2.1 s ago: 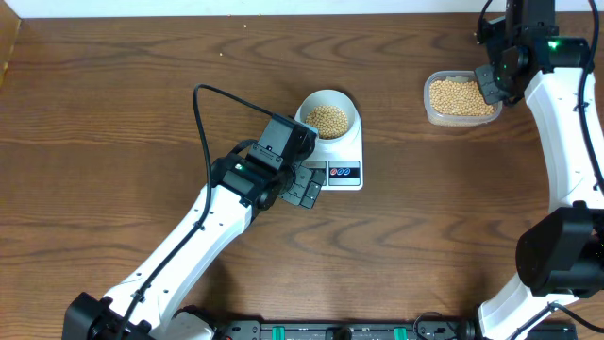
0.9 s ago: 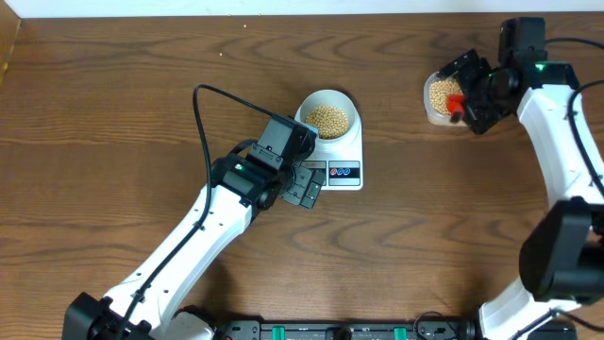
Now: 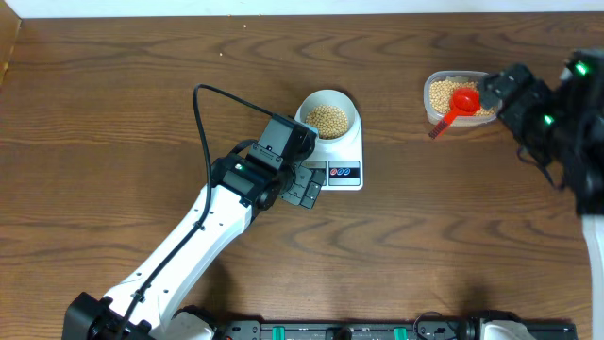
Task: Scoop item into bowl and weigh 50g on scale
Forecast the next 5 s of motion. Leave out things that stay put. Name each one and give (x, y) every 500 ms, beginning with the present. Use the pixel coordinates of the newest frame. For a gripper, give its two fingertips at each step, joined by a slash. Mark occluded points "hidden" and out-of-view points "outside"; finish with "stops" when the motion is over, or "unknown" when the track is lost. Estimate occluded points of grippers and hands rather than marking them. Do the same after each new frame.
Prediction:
robot's right gripper: (484, 82)/(522, 120) (548, 141)/outside (529, 185)/(598, 201) (504, 179)/(564, 191) (474, 179)/(535, 180) (456, 186)/(514, 181) (452, 191)/(508, 185) stops

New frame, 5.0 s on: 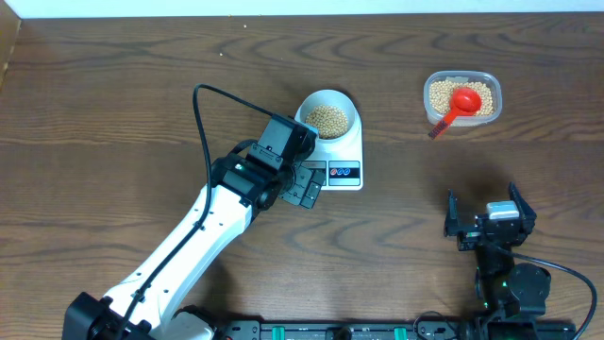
robot's left gripper: (276, 161)/(316, 182) (276, 161)/(316, 182) (276, 161)/(316, 182) (276, 161)/(316, 182) (276, 161)/(316, 182) (275, 160)/(315, 181) (250, 130)/(298, 148) (198, 165)/(248, 173) (180, 185)/(230, 186) (181, 189)/(230, 190) (184, 189)/(232, 192)

